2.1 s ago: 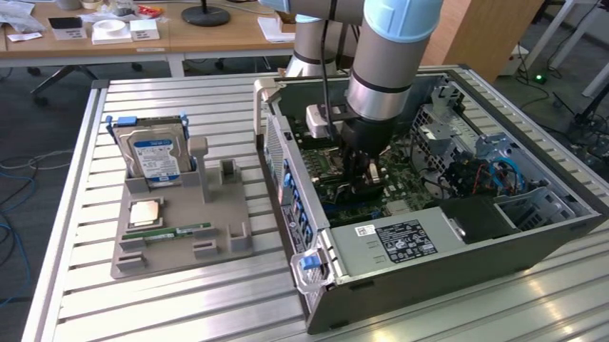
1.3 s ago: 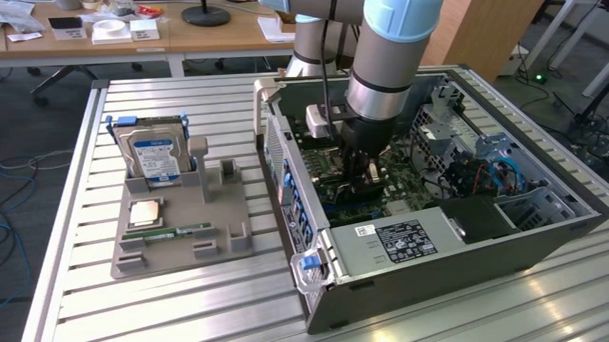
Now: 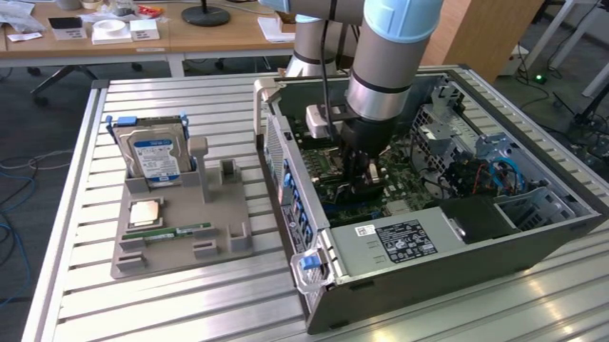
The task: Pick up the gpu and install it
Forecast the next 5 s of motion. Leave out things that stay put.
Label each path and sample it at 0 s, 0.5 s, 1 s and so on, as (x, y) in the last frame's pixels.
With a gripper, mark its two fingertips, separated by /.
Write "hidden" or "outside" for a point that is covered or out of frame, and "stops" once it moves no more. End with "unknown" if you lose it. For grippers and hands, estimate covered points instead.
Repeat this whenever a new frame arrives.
gripper: (344, 182)/(349, 195) (344, 182)/(349, 195) (344, 182)/(349, 195) (344, 182)/(349, 195) (344, 181)/(349, 195) (345, 179)/(350, 192) (346, 174)/(351, 187) (348, 169)/(353, 182) (349, 164)/(355, 178) (350, 161)/(356, 174) (352, 157)/(357, 171)

